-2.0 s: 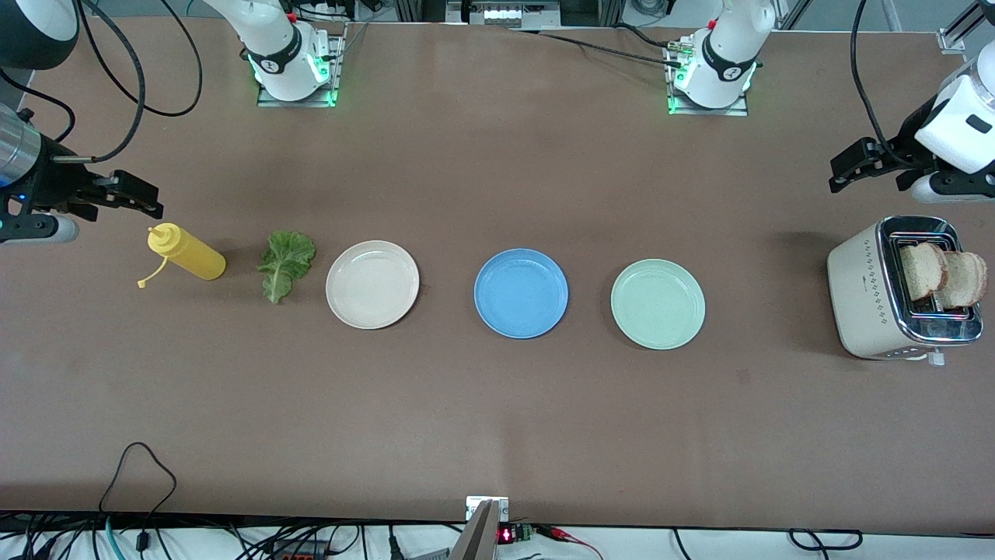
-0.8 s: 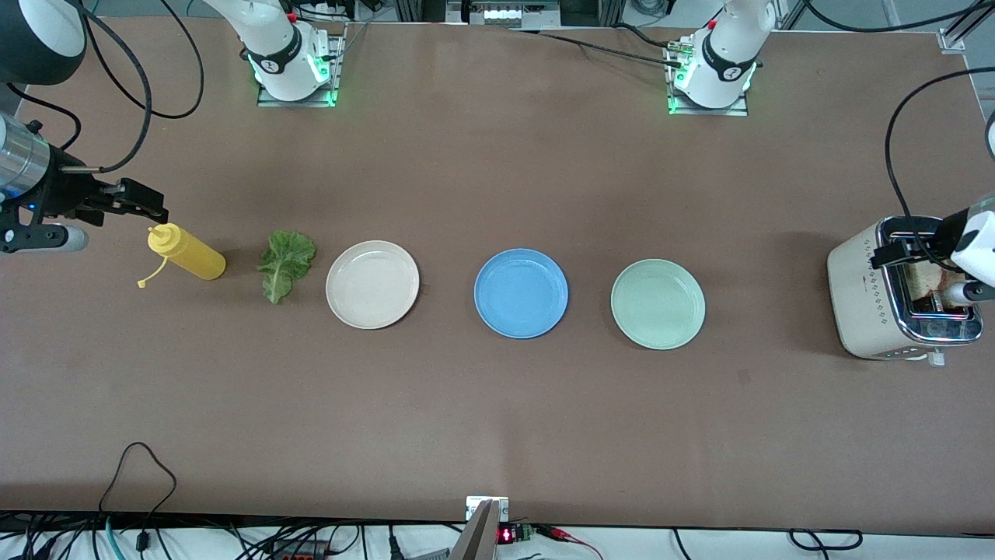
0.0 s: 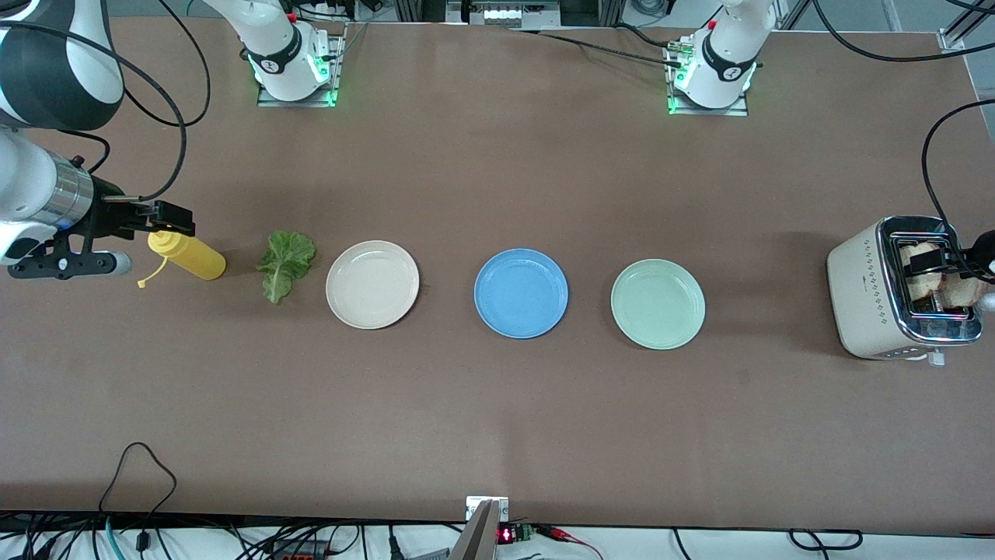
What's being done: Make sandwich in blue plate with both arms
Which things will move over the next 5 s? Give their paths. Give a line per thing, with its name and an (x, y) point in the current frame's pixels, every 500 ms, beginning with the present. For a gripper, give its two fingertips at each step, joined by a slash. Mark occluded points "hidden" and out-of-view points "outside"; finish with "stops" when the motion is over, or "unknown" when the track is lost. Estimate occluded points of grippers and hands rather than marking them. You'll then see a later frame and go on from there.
bread slice: (923, 271) (923, 271) (923, 271) (922, 271) (923, 269) (912, 256) (782, 249) (605, 274) (527, 294) (511, 290) (508, 288)
robot's left gripper: (908, 273)/(960, 274) (905, 272)/(953, 275) (911, 272)/(945, 273) (919, 271)/(938, 271) (926, 272)/(930, 272) (940, 250)/(945, 251) (807, 235)/(813, 236) (600, 268)/(603, 269) (526, 286)/(529, 286) (516, 282)/(520, 282) (513, 279)/(516, 279)
robot's right gripper: (133, 234)/(189, 231) (135, 232)/(191, 229) (136, 232)/(192, 229) (137, 233)/(193, 229) (138, 233)/(194, 230) (137, 233)/(193, 230) (142, 235)/(197, 232) (186, 263)/(234, 260) (226, 273)/(269, 270) (242, 275)/(283, 273) (251, 281)/(290, 279)

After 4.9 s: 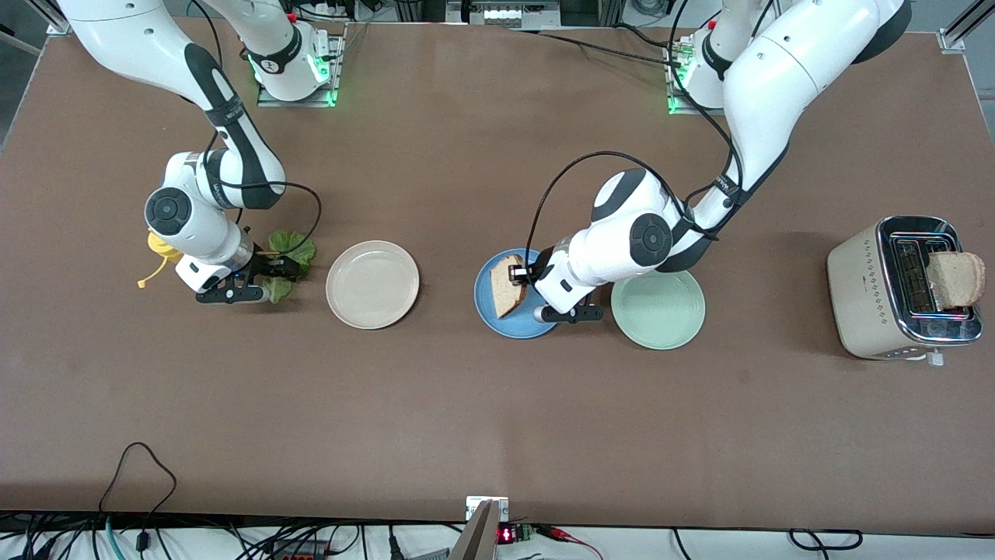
green lettuce leaf: (288, 263) (288, 261) (290, 260) (286, 258) (369, 256) (456, 270) (511, 285) (521, 291) stops
robot's left gripper: (513, 280)/(516, 280) (511, 280)/(534, 279) (554, 297)/(591, 295) (635, 296)/(684, 297) (725, 310)/(782, 315) (834, 291)/(895, 291) (855, 247)/(918, 248) (846, 239)/(907, 239) stops
robot's right gripper: (250, 281)/(290, 279) (265, 281)/(282, 281) (273, 284)/(275, 284) (253, 284)/(256, 284) (340, 277)/(342, 278) (425, 277)/(427, 279) (483, 293)/(484, 294) (497, 291)/(498, 292) (492, 285)/(503, 300) (482, 281)/(503, 314) (420, 281)/(452, 310)

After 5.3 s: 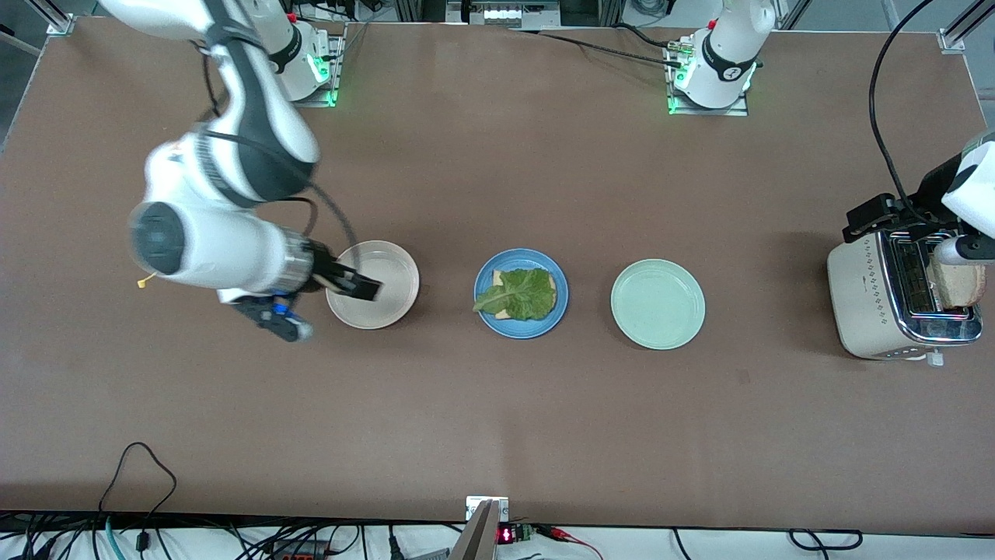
robot's right gripper: (334, 265)/(374, 286) (199, 243)/(247, 246) (99, 228)/(143, 206) (84, 245)/(114, 203) (90, 236)/(108, 191) (118, 235)/(132, 194) (140, 253)/(156, 214) (161, 270)/(178, 232) (176, 277)/(191, 239) (193, 285)/(207, 247) (207, 290)/(219, 255)

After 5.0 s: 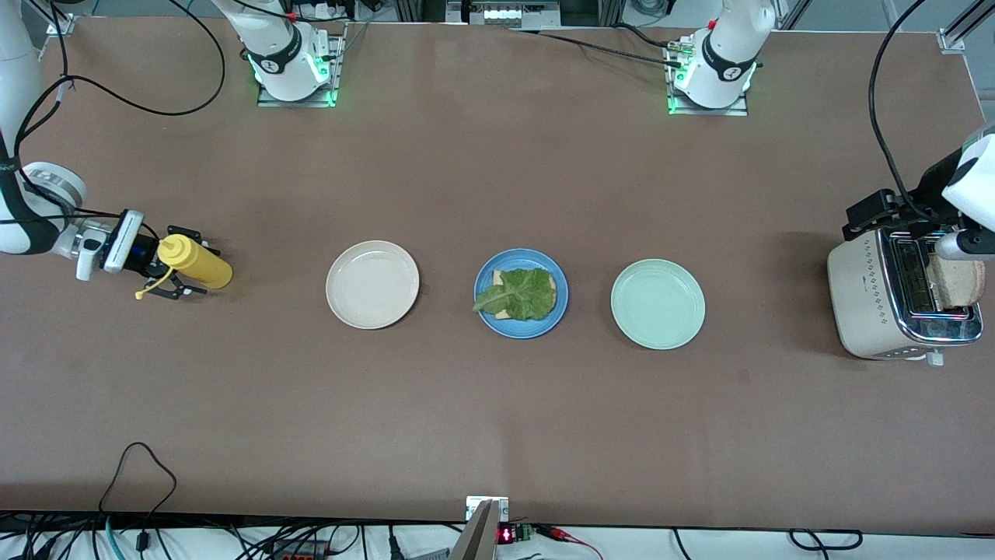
yellow mustard bottle: (194, 261) (209, 279) (233, 286) (305, 275) (397, 259) (422, 273) (442, 278) (431, 286) (370, 299) (264, 292) (198, 261)
robot's left gripper: (846, 235)/(908, 235) (843, 231)/(904, 231) (841, 228)/(902, 228) (841, 229)/(902, 229) (837, 232)/(897, 232) (839, 233)/(899, 232) (843, 233)/(903, 232) (850, 235)/(909, 233) (890, 261)/(946, 259) (956, 280)/outside (961, 279)/outside
robot's right gripper: (206, 290)/(218, 254) (227, 299)/(235, 273) (242, 308)/(249, 280) (296, 292)/(307, 263) (364, 274)/(377, 248) (398, 292)/(409, 268) (427, 291)/(435, 268) (426, 297)/(434, 274) (350, 319)/(362, 292) (243, 312)/(251, 281) (195, 283)/(199, 254)

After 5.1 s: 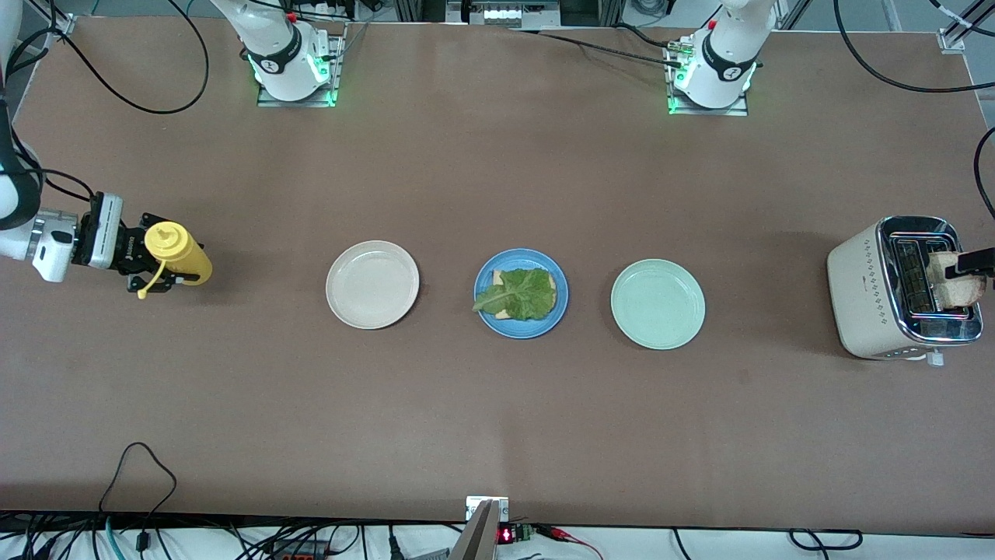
bread slice: (955, 278) (956, 271) (958, 264) (895, 264) (746, 273) (598, 282) (571, 284) (544, 286) (526, 289) stops
yellow mustard bottle: (179, 252) (191, 253) (204, 254) stops
robot's left gripper: (950, 275)/outside (951, 271)/(973, 277) (963, 268)/(968, 269) (981, 227)/(986, 229) (774, 247)/(778, 249) (615, 274)/(618, 275) (558, 281)/(561, 282) (540, 277)/(544, 278) (536, 280)/(540, 281) stops
robot's right gripper: (199, 277)/(202, 249) (221, 275)/(224, 250) (229, 273)/(233, 249) (221, 284)/(229, 246) (186, 286)/(197, 248) (111, 281)/(126, 238) (49, 264)/(74, 214) (110, 246)/(153, 204) (139, 230)/(195, 213) (125, 229)/(181, 220) (116, 216)/(171, 216)

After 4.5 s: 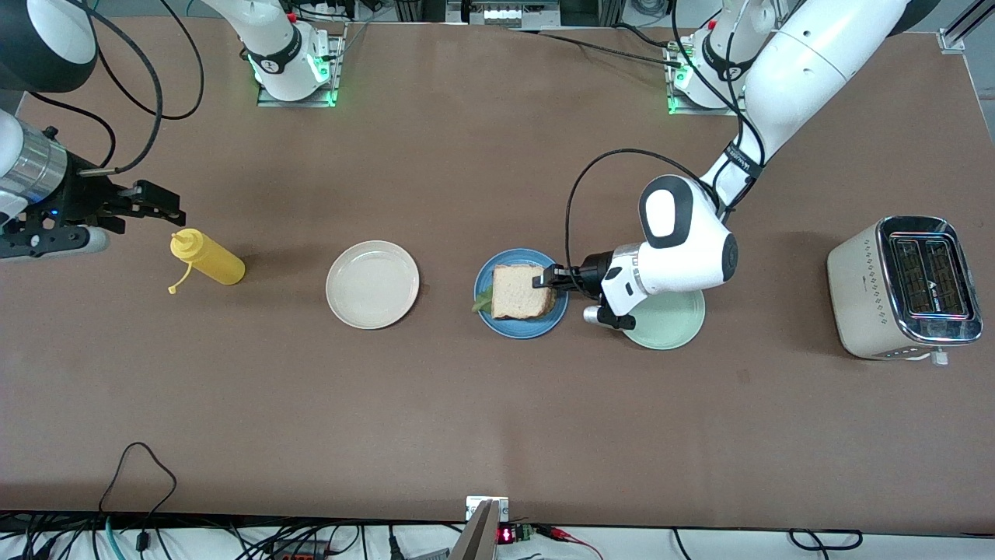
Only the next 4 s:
robot's left gripper: (532, 284)/(535, 285) (532, 284)/(537, 286) (544, 288)/(564, 295) (587, 285)/(608, 296) (650, 263)/(682, 282) (719, 267)/(767, 285) (827, 247)/(888, 254) (854, 218)/(918, 219) (842, 209)/(903, 210)
robot's right gripper: (124, 228)/(180, 221) (113, 216)/(168, 216) (90, 198)/(147, 202) stops

